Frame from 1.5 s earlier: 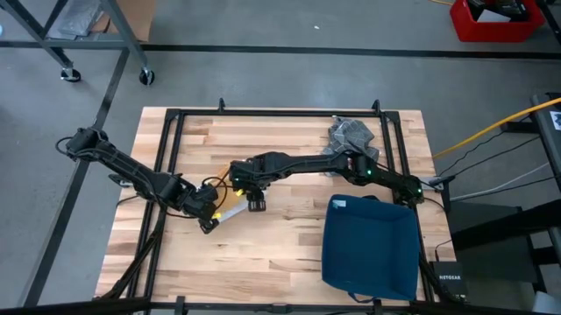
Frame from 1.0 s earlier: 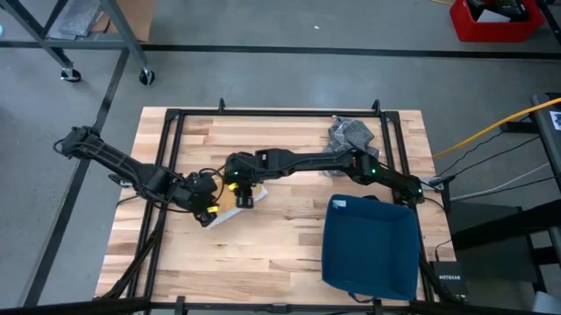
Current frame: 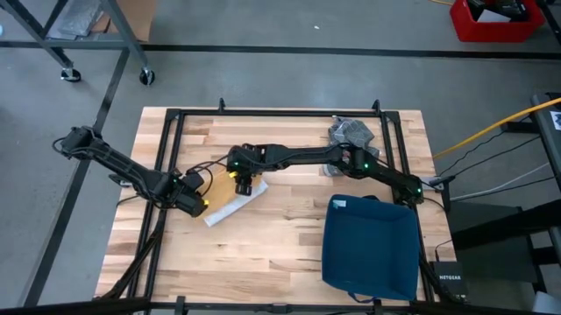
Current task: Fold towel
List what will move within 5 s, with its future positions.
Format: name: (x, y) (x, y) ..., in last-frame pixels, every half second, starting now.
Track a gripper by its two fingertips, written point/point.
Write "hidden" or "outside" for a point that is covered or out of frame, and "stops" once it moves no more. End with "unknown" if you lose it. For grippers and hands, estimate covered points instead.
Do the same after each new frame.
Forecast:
orange towel: (228, 190) (228, 189) (229, 188) (229, 187) (222, 168) (217, 150) (215, 144) stops
white towel: (233, 192) (234, 191) (235, 190) (236, 190) (228, 170) (222, 152) (220, 145) stops
robot's left gripper: (194, 188)/(198, 193) (205, 185)/(208, 191) (224, 193)/(225, 200) (220, 202)/(221, 209) (220, 189)/(221, 196) (211, 159)/(215, 164) (236, 164)/(239, 170) (237, 179)/(238, 185) (233, 182)/(235, 188) stops
robot's right gripper: (236, 177)/(237, 167) (235, 171)/(236, 160) (257, 197)/(257, 185) (279, 209)/(281, 197) (285, 208)/(287, 197) (284, 208)/(286, 196) (285, 199)/(287, 188) (291, 150)/(296, 140) (316, 109)/(325, 102) (373, 92)/(385, 87) (365, 136)/(375, 134)

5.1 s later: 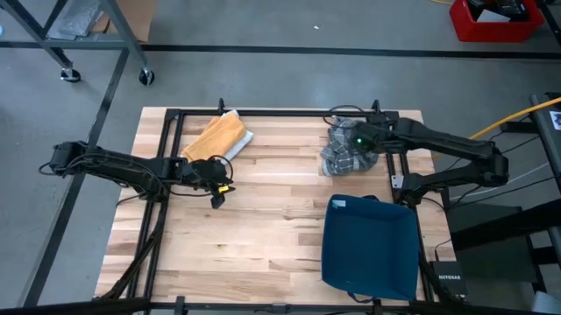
gray checkered towel: (349, 148) (349, 148) (349, 148) (337, 145) (310, 140) (286, 138) (289, 139) (291, 140) (291, 141) (292, 141) (290, 147)
robot's left gripper: (233, 182)/(235, 188) (233, 182)/(235, 188) (233, 182)/(235, 188) (233, 182)/(235, 188) (232, 182)/(234, 188) (235, 181)/(237, 187) (250, 169)/(251, 173) (256, 164)/(259, 165) (269, 161)/(271, 159) (275, 151)/(278, 151) (276, 153)/(276, 153)
robot's right gripper: (364, 142)/(374, 141) (358, 145)/(368, 146) (359, 145)/(369, 147) (347, 144)/(348, 144) (312, 129)/(312, 129) (298, 110)/(298, 110) (298, 108)/(298, 108) (297, 110)/(297, 110) (296, 113)/(296, 113) stops

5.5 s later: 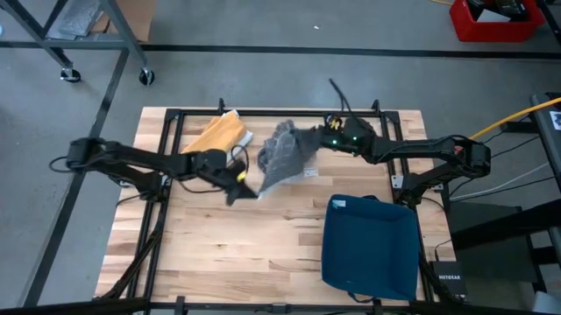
gray checkered towel: (286, 157) (260, 179) (248, 186) (248, 186) (247, 187) (245, 189) (244, 191) (245, 189) (250, 169) (252, 131) (254, 103)
robot's left gripper: (258, 197)/(258, 197) (216, 212)/(216, 212) (189, 228)/(189, 228) (187, 230)/(187, 230) (187, 230)/(187, 230) (187, 230)/(187, 230) (187, 230)/(187, 230) (192, 224)/(192, 224) (204, 195)/(204, 195) (189, 110)/(189, 110) (167, 56)/(167, 56)
robot's right gripper: (291, 128)/(291, 128) (289, 162)/(291, 160) (283, 178)/(288, 172) (266, 168)/(273, 163) (270, 167)/(278, 164) (267, 173)/(274, 171) (262, 178)/(265, 178) (260, 176)/(260, 175) (266, 145)/(266, 145) (306, 90)/(306, 90) (338, 46)/(338, 46)

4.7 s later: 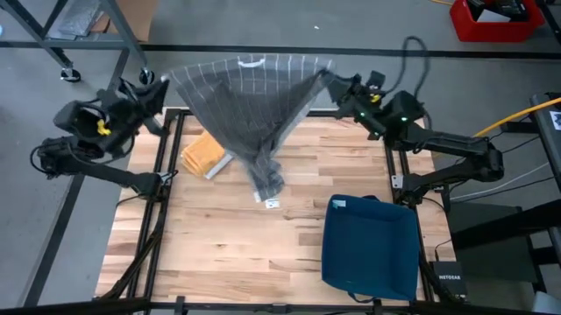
gray checkered towel: (252, 110) (255, 98) (268, 77) (268, 79) (259, 89) (252, 90) (245, 92) (242, 87) (247, 86) (243, 109) (240, 130)
robot's left gripper: (175, 82)/(175, 82) (166, 37)/(166, 37) outside outside (150, 8)/(150, 8) outside (116, 6)/(116, 6) outside outside (145, 54)/(145, 54) (137, 88)/(137, 88)
robot's right gripper: (319, 71)/(319, 71) (348, 31)/(348, 31) outside (371, 8)/(371, 8) (357, 27)/(357, 27) (367, 9)/(367, 9) (349, 32)/(349, 32) (341, 13)/(341, 13) (350, 6)/(350, 6) (318, 79)/(318, 79) (321, 107)/(321, 107)

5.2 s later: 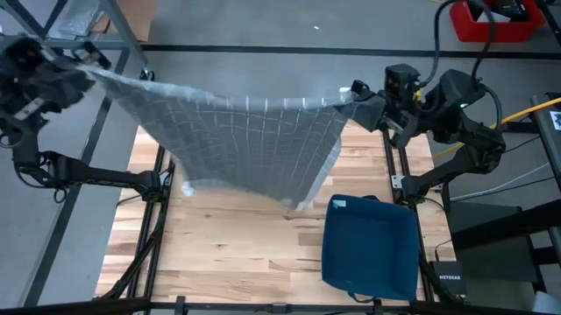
gray checkered towel: (238, 137) (246, 162) (251, 164) (260, 179) (259, 192) (256, 201) (253, 210) (251, 217) (253, 216) stops
robot's left gripper: (108, 74)/(107, 74) (129, 86)/(129, 86) (150, 84)/(150, 84) (183, 113)/(183, 113) (176, 140)/(176, 140) (172, 168)/(172, 168) (159, 194)/(159, 194) (160, 208)/(160, 208) (172, 205)/(172, 205) (185, 180)/(185, 180) (194, 182)/(194, 182)
robot's right gripper: (331, 104)/(331, 104) (333, 101)/(333, 101) (324, 102)/(324, 102) (313, 121)/(313, 121) (309, 149)/(309, 149) (302, 203)/(302, 203) (300, 250)/(300, 250) (291, 270)/(291, 270) (294, 268)/(294, 268) (309, 235)/(309, 235) (309, 226)/(309, 226)

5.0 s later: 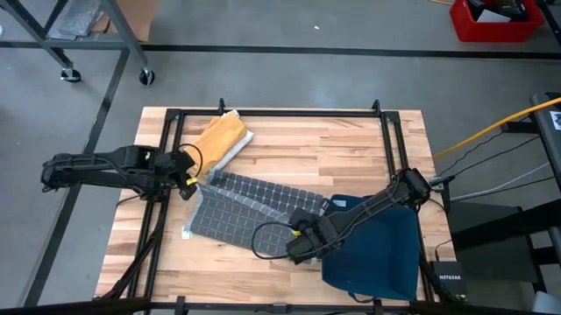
robot's left gripper: (194, 182)/(194, 182) (196, 172)/(197, 172) (196, 168)/(199, 171) (204, 183)/(206, 187) (202, 205)/(203, 208) (208, 219)/(208, 221) stops
robot's right gripper: (309, 226)/(309, 226) (313, 217)/(314, 216) (312, 221)/(316, 214) (303, 236)/(307, 226) (305, 240)/(308, 230) (308, 240)/(311, 230) (307, 235)/(310, 225) (309, 233)/(311, 223) (307, 228)/(308, 225) (308, 228)/(309, 226) (307, 227)/(310, 218)

